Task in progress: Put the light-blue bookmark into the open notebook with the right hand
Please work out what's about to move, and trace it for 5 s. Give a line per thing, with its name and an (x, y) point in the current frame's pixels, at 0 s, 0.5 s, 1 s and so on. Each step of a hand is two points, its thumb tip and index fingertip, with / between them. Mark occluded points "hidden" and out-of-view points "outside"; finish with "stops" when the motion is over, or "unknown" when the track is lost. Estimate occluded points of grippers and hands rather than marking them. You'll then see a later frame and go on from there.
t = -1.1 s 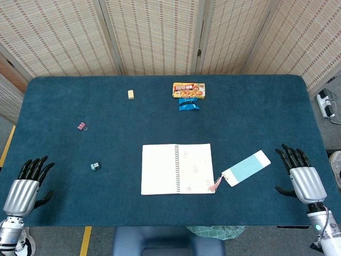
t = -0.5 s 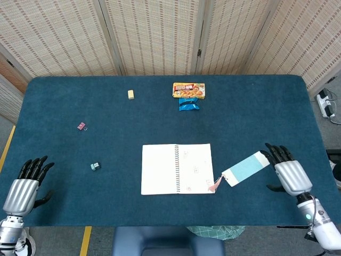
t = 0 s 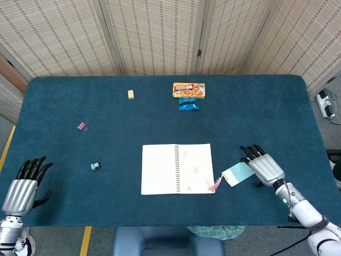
light-blue bookmark with pink tassel: (246, 169) (246, 169) (246, 169) (247, 169) (246, 169) (237, 166) (204, 179) (199, 183) (196, 178) (191, 171) (187, 168)
left robot hand: (52, 191)/(52, 163) (52, 191)/(52, 163) (51, 190)/(52, 163) (50, 190)/(51, 163) (50, 190)/(51, 163) (52, 190)/(52, 163) (50, 190)/(51, 163) (50, 190)/(50, 162) (48, 189)/(49, 161) (47, 189)/(47, 161) (45, 189)/(45, 161)
right robot hand: (253, 184)/(240, 160) (251, 184)/(238, 161) (248, 183)/(235, 161) (246, 182)/(234, 161) (245, 181)/(233, 161) (237, 179)/(225, 159) (203, 188)/(190, 178) (197, 192)/(184, 186) (195, 188)/(182, 184) (189, 181)/(178, 177) (186, 179)/(175, 177)

